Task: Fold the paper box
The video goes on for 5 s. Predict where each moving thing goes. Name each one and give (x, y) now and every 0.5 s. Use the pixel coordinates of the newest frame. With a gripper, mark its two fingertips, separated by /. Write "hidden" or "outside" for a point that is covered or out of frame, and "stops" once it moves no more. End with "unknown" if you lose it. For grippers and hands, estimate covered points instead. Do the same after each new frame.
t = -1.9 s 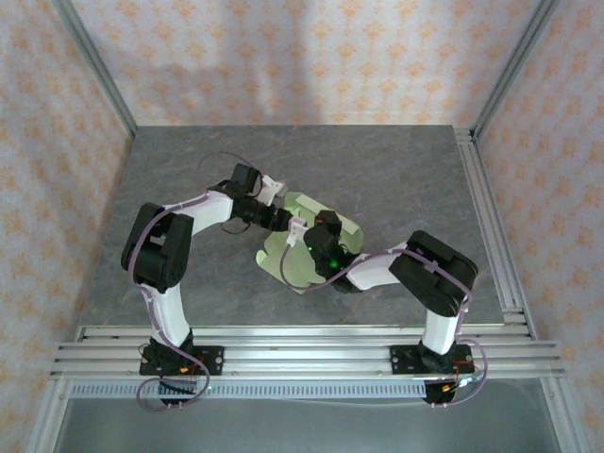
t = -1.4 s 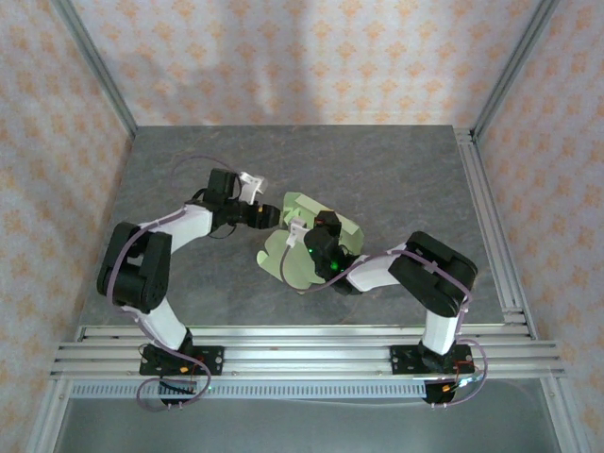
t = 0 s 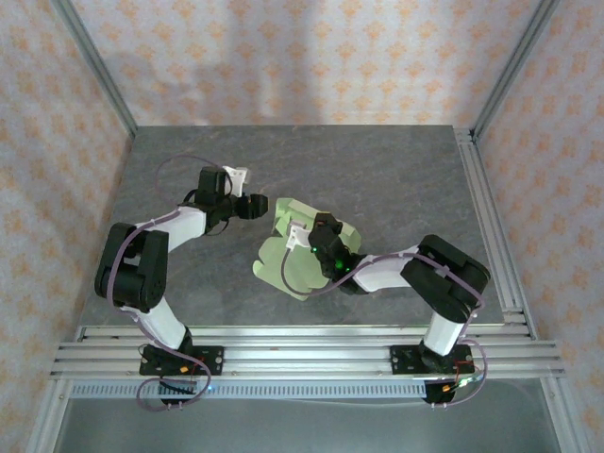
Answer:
light green paper box: (306, 247) (306, 249) (307, 246) (306, 245) (306, 243) stops
robot's left gripper: (250, 200)/(267, 202) (257, 205)/(273, 208) (261, 207)/(276, 210) (262, 207)/(277, 211) (272, 214)/(286, 219) (278, 214)/(290, 218) (264, 207)/(277, 211) (257, 194)/(270, 196) (262, 201)/(274, 202) (274, 206)/(286, 209) (279, 209)/(291, 213)

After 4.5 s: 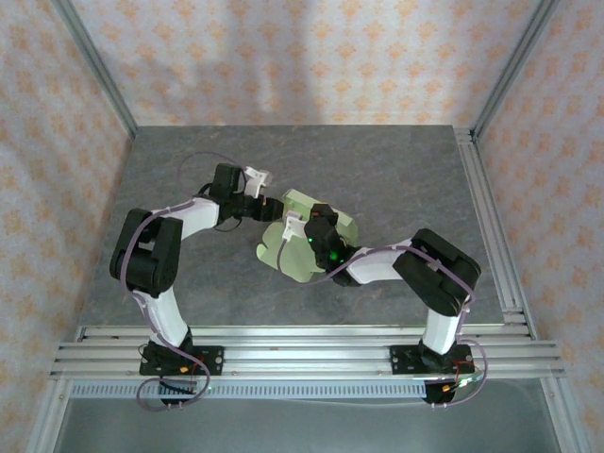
light green paper box: (307, 235) (306, 238) (305, 240) (305, 241) (305, 242) (306, 243) (306, 248) (309, 255) (310, 255) (308, 255) (304, 253)
robot's left gripper: (274, 206)/(286, 209) (280, 209)/(291, 213) (283, 208)/(293, 212) (287, 209)/(292, 211) (291, 211)/(294, 212) (292, 213)/(293, 214) (290, 216)/(290, 216) (299, 226)/(300, 226) stops
robot's right gripper: (319, 204)/(319, 204) (319, 207)/(320, 207) (319, 209)/(319, 208) (319, 210)/(319, 209) (317, 214)/(322, 203) (306, 215)/(328, 197) (337, 184)/(361, 183) (312, 210)/(330, 212) (308, 216)/(322, 219) stops

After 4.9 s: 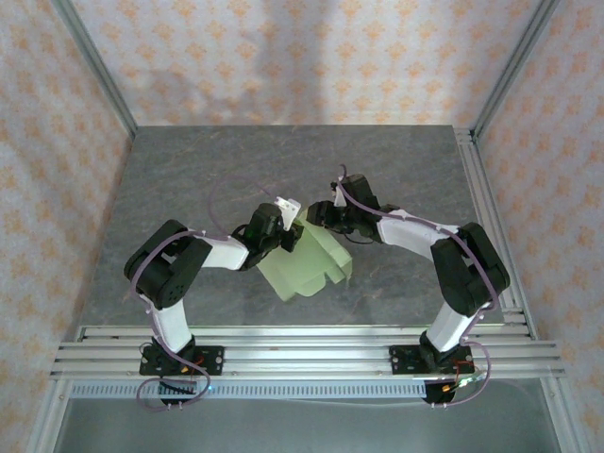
light green paper box: (303, 254) (310, 252) (317, 249) (308, 248) (303, 247) (299, 246) (278, 246) stops
robot's left gripper: (298, 224)/(301, 226) (301, 226)/(302, 226) (304, 221)/(304, 222) (305, 218)/(306, 218) (305, 216)/(305, 216) (288, 213)/(289, 213) (272, 213)/(272, 213) (276, 220)/(276, 221) (268, 221)/(269, 223) (270, 215)/(274, 224) (280, 175)/(296, 198)
robot's right gripper: (308, 217)/(320, 221) (309, 213)/(322, 218) (325, 204)/(336, 210) (313, 208)/(321, 213) (314, 204)/(323, 210) (346, 189)/(366, 199) (362, 197)/(384, 205) (359, 203)/(381, 210) (359, 200)/(382, 207) (358, 199)/(381, 205) (352, 202)/(373, 207)

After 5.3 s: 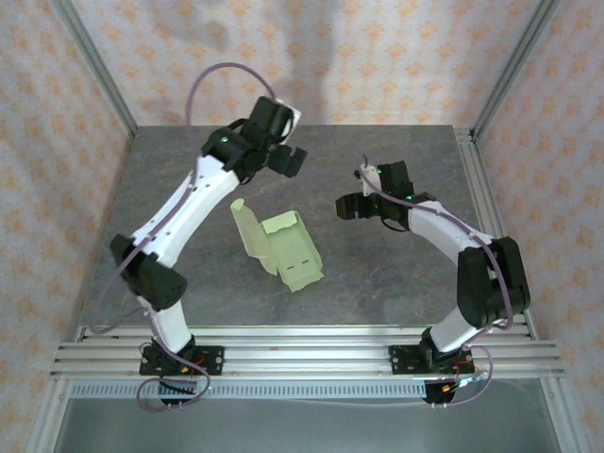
light green paper box: (280, 248) (280, 248) (280, 246) (276, 236) (272, 227) (289, 195) (320, 210) (321, 218) stops
robot's left gripper: (259, 138)/(293, 156) (168, 205)/(203, 190) (167, 231)/(196, 209) (169, 230)/(198, 210) (172, 231)/(201, 212) (189, 231)/(214, 211) (245, 221)/(277, 233) (292, 241)/(306, 264) (309, 252)/(314, 262) (315, 259)/(316, 263) (318, 261)/(319, 265)
robot's right gripper: (338, 207)/(358, 202) (297, 216)/(303, 195) (283, 222)/(284, 204) (278, 223)/(278, 214) (287, 218)/(287, 218) (324, 200)/(324, 199) (351, 228)/(351, 228) (353, 236)/(354, 236) (351, 239)/(352, 239) (349, 239)/(354, 238) (351, 234)/(356, 233)

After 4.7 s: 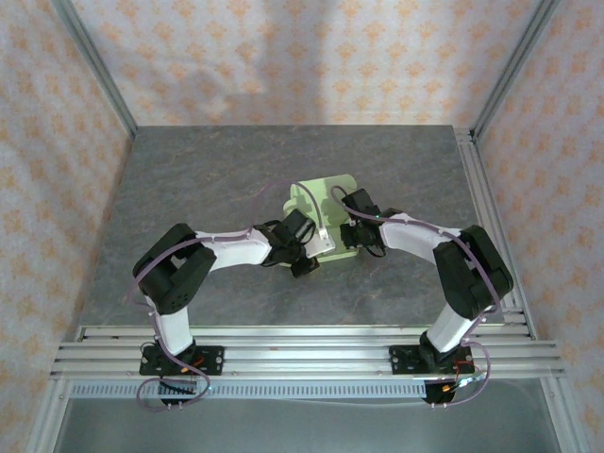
light green paper box: (321, 220) (324, 220) (328, 217) (330, 214) (337, 199) (338, 188) (339, 190) (341, 193) (342, 196) (343, 198) (343, 201)
robot's left gripper: (315, 261)/(316, 265) (318, 261)/(320, 264) (319, 258)/(321, 262) (311, 249)/(324, 268) (258, 194)/(285, 204) (265, 210)/(287, 203) (310, 204)/(328, 200) (314, 210)/(331, 203) (314, 212)/(331, 201) (316, 212)/(333, 204) (270, 220)/(290, 207)
robot's right gripper: (349, 237)/(355, 236) (354, 235)/(356, 234) (357, 235)/(358, 234) (359, 233)/(359, 233) (372, 217)/(372, 217) (355, 200)/(355, 200) (346, 202)/(346, 202) (343, 203)/(343, 203) (346, 199)/(347, 199) (354, 201)/(354, 201) (374, 215)/(374, 215)

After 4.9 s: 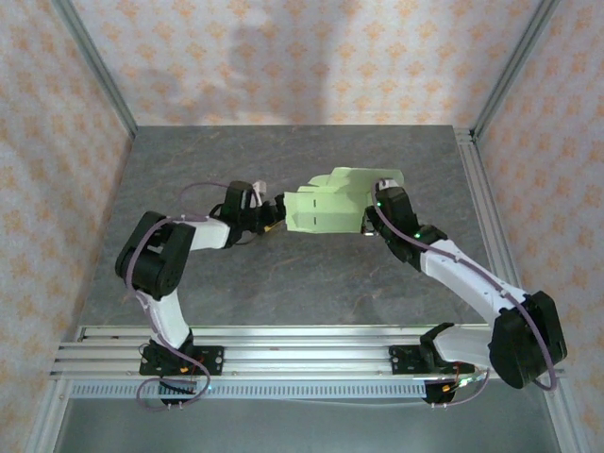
light green paper box: (343, 200) (342, 205) (341, 210) (340, 215) stops
robot's left gripper: (277, 219)/(296, 206) (251, 215)/(276, 206) (246, 217)/(273, 210) (247, 220)/(274, 215) (250, 225)/(276, 220) (258, 235)/(284, 228) (279, 241)/(301, 228) (298, 248)/(311, 235) (309, 244)/(319, 235) (318, 244)/(324, 240) (324, 250)/(332, 248)
robot's right gripper: (372, 211)/(372, 211) (370, 239)/(370, 239) (367, 233)/(367, 233) (364, 235)/(371, 235) (365, 232)/(377, 233) (366, 237)/(372, 237) stops

